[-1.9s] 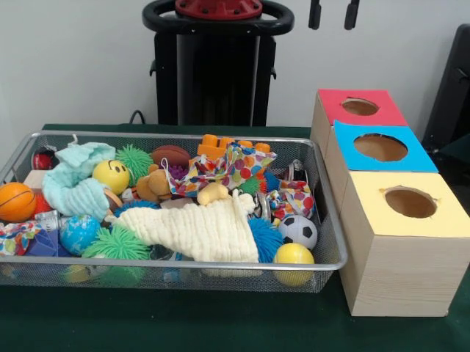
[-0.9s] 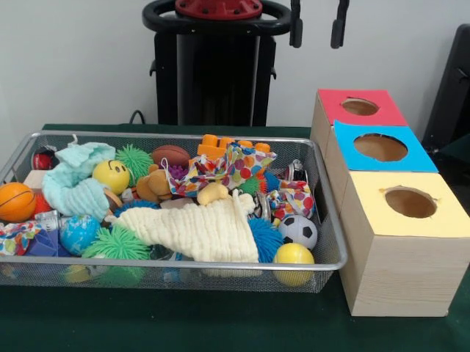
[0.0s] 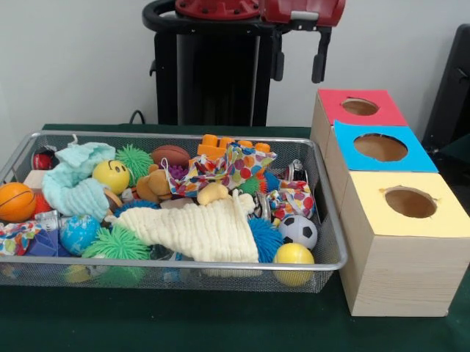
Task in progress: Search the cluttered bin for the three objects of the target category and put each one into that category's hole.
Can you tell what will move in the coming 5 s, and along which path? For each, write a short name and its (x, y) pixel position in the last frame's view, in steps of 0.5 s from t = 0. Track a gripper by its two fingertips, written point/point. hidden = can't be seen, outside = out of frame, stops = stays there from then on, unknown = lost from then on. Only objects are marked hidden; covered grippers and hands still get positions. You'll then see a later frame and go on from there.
gripper: (308, 80)/(279, 78) (298, 107)/(270, 106) (264, 111)/(236, 109) (246, 118)/(219, 116) (258, 137)/(233, 136) (257, 143)/(234, 143) (246, 139)/(224, 138) (234, 134)/(212, 132) (236, 139)/(213, 137) (240, 143)/(217, 141) (245, 149)/(223, 148)

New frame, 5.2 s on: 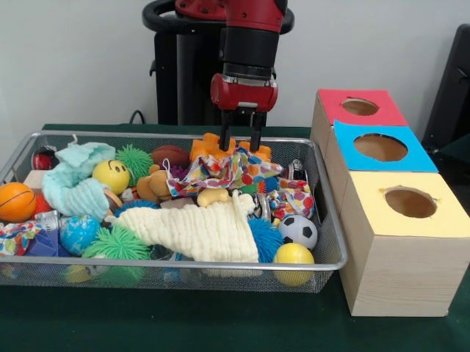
gripper: (248, 149)/(226, 149) (244, 145)/(223, 144) (243, 144)/(221, 142) (249, 146)/(226, 143) (261, 148)/(237, 146) (257, 146)/(235, 144) (243, 143)/(221, 139) (237, 144)/(213, 140) (236, 151)/(212, 147) (248, 160)/(224, 158) (262, 163)/(239, 164)

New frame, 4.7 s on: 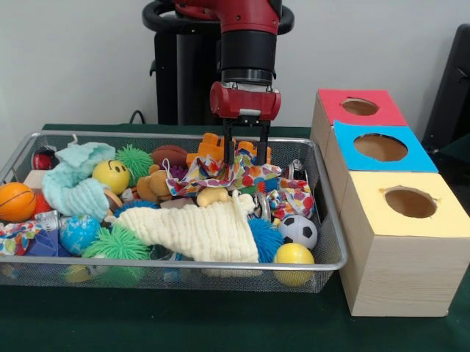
colorful polka-dot cloth: (223, 175) (224, 175) (224, 175) (224, 175) (222, 175) (222, 174) (222, 173) (221, 171) (219, 169) (215, 165) (235, 150)
gripper: (253, 161)/(229, 161) (264, 164)/(241, 164) (265, 164)/(243, 164) (268, 166)/(246, 166) (268, 171)/(245, 171) (254, 169)/(233, 167) (231, 165)/(210, 162) (217, 163)/(216, 163) (213, 162)/(213, 162) (206, 161)/(206, 161) (224, 136)/(224, 136)

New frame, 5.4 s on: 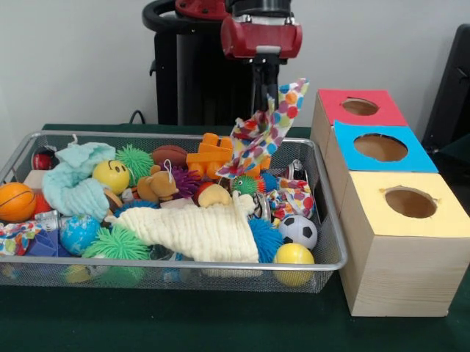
colorful polka-dot cloth: (263, 132) (297, 108) (319, 96) (351, 83) (378, 74) (397, 71) (397, 73) (401, 83) (410, 103) (405, 117) (401, 126)
gripper: (266, 108)/(266, 108) (302, 81)/(302, 81) (335, 66)/(335, 66) (359, 47)/(359, 47) (393, 38)/(393, 38) (414, 36)/(414, 36) (409, 37)/(409, 37) (416, 49)/(416, 49) (425, 70)/(425, 70) (419, 79)/(419, 79) (413, 89)/(413, 89)

